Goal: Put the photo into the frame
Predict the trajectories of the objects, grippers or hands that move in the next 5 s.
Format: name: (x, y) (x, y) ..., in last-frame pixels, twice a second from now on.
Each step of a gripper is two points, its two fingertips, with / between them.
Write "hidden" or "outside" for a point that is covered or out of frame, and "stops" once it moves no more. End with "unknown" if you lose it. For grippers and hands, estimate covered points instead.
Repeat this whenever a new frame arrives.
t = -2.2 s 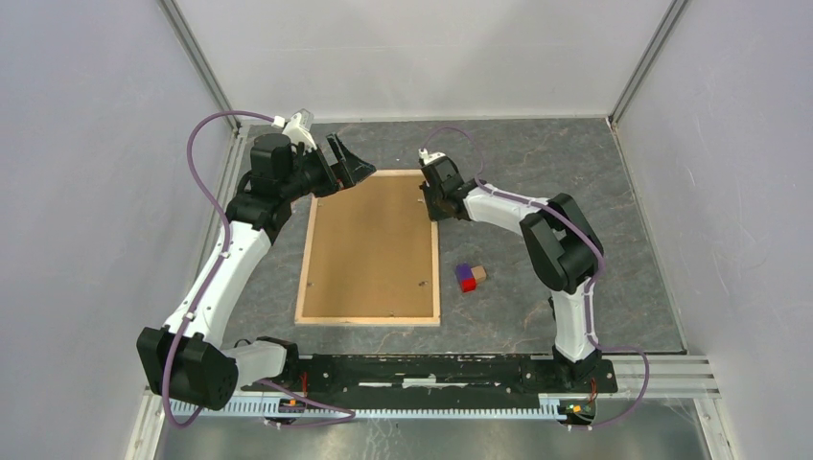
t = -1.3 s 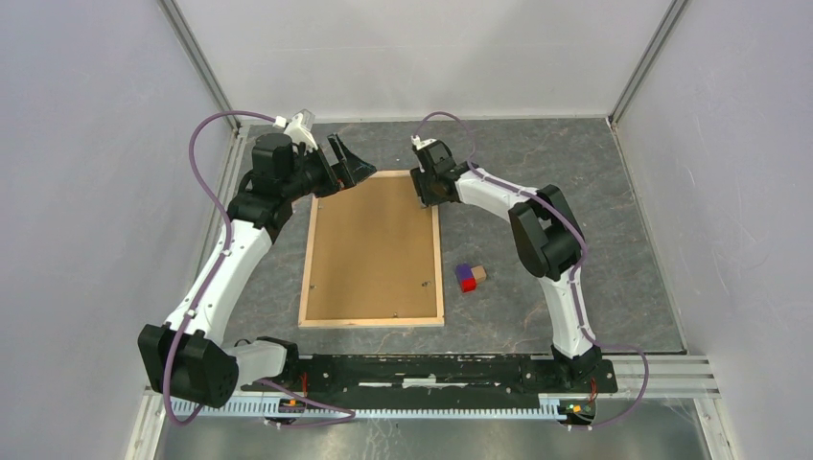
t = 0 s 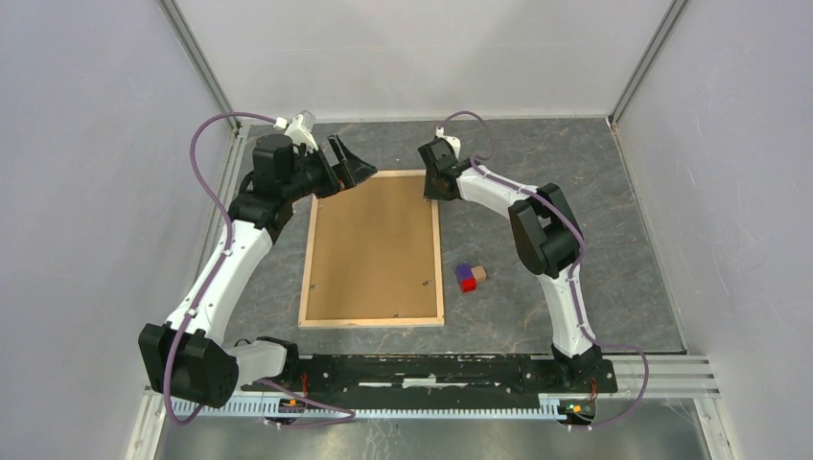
robot's left gripper: (350, 178)/(375, 169) (351, 178)/(376, 169) (352, 178)/(376, 169) (352, 179)/(376, 169) (353, 178)/(377, 168) (354, 179)/(377, 169) (354, 179)/(377, 169) (354, 179)/(377, 169) (347, 179)/(372, 168) (307, 209)/(333, 195) (309, 220)/(326, 213)
robot's right gripper: (429, 196)/(436, 197) (429, 196)/(437, 197) (429, 196)/(439, 197) (428, 196)/(442, 196) (421, 198)/(436, 198) (426, 198)/(437, 199) (429, 198)/(436, 200) (429, 200)/(436, 201) (423, 200)/(437, 202) (411, 211)/(439, 207) (417, 213)/(442, 211)

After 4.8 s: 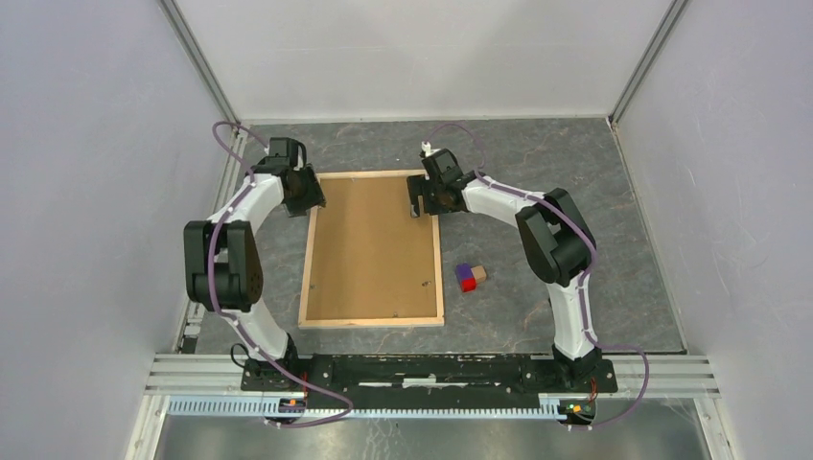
robot's left gripper: (307, 213)/(324, 205) (309, 221)/(322, 215) (305, 224)/(319, 218) stops
robot's right gripper: (414, 213)/(440, 209) (421, 211)/(442, 211) (421, 212)/(441, 212) (428, 211)/(441, 213) (427, 201)/(442, 204) (431, 199)/(442, 202) stops

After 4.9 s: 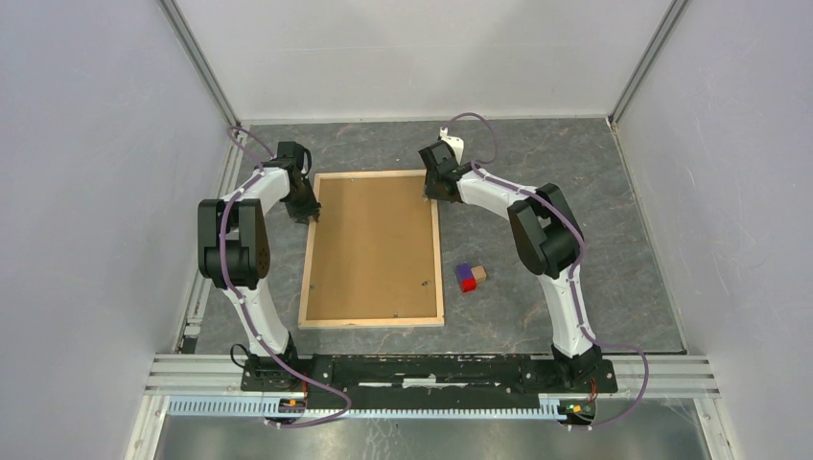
robot's right gripper: (430, 193)/(441, 195) (424, 195)/(438, 196) (431, 195)/(436, 196) (429, 195)/(440, 196) (432, 197)/(436, 197) (424, 206)/(448, 203) (428, 259)/(459, 250) (424, 278)/(450, 276) (423, 281)/(442, 280) (427, 282)/(441, 281) (432, 282)/(442, 279)

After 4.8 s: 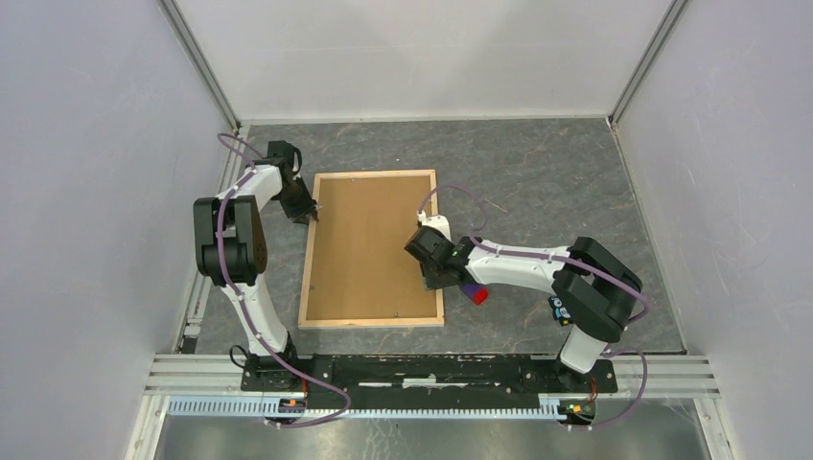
wooden picture frame: (372, 247) (372, 247) (372, 247) (372, 247) (372, 247) (358, 242) (341, 238) stops
robot's left gripper: (310, 223)/(315, 220) (310, 223)/(315, 220) (293, 220)/(313, 210) (316, 216)/(348, 206) (281, 261)/(309, 240) (306, 287)/(329, 263) (333, 302)/(356, 280) (348, 281)/(370, 266) (368, 268)/(396, 265) (376, 269)/(407, 274) (380, 271)/(411, 281)
robot's right gripper: (430, 282)/(442, 280) (435, 281)/(442, 277) (424, 278)/(445, 265) (440, 264)/(467, 247) (430, 269)/(457, 261) (399, 233)/(424, 229) (360, 192)/(385, 187) (417, 225)/(444, 220) (422, 239)/(442, 244) (418, 237)/(429, 242) (421, 239)/(425, 241)

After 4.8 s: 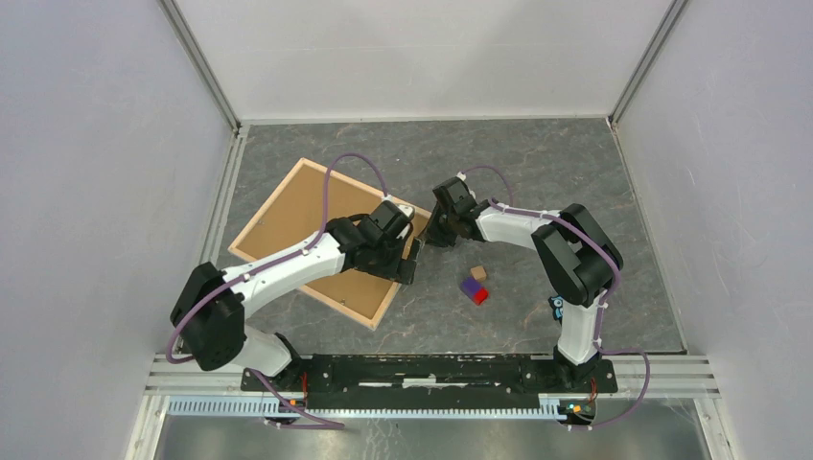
wooden picture frame: (335, 239) (337, 240) (339, 239) (342, 235) (343, 232) (346, 232) (353, 222) (348, 219) (342, 216) (337, 220) (333, 238)
robot's left gripper: (380, 271)/(411, 279) (384, 274)/(410, 284) (399, 278)/(406, 282) (406, 271)/(406, 272) (405, 260)/(405, 260) (407, 263)/(407, 264) (391, 240)/(410, 248) (333, 209)/(372, 224) (265, 194)/(306, 201) (276, 191)/(319, 198) (275, 197)/(318, 204)
robot's right gripper: (421, 238)/(426, 241) (422, 240)/(427, 242) (425, 240)/(430, 243) (427, 219)/(455, 228) (430, 230)/(451, 238) (402, 242)/(408, 246) (413, 231)/(417, 234) (436, 191)/(442, 188) (420, 228)/(425, 221) (369, 264)/(370, 258) (363, 286)/(358, 276)

